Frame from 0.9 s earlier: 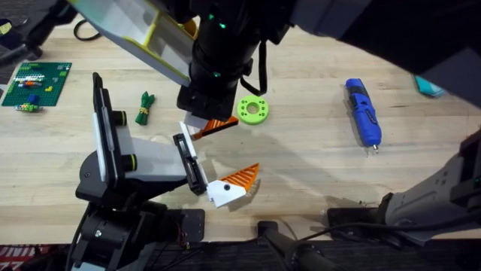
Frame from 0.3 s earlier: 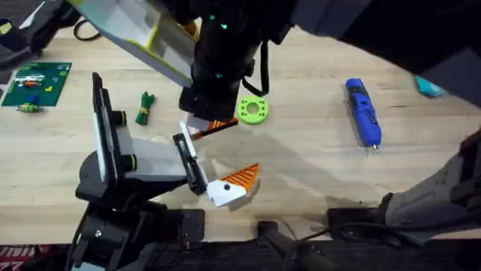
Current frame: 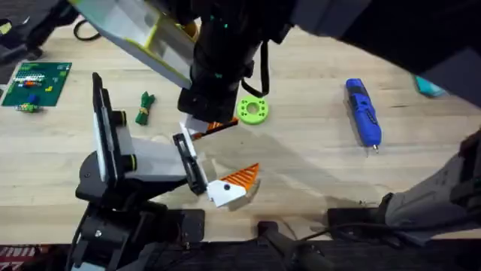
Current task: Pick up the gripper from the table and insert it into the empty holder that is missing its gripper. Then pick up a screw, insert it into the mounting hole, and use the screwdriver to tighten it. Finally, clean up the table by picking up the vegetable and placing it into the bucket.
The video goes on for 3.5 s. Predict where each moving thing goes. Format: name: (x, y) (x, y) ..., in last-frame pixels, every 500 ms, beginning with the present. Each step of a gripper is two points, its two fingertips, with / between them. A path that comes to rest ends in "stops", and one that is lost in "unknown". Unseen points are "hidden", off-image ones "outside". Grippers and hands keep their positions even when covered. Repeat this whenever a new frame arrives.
right gripper: (162, 41)/(189, 16) (155, 46)/(195, 11) (156, 45)/(198, 10) (155, 41)/(196, 7) (153, 37)/(194, 4) (152, 34)/(193, 2) outside outside

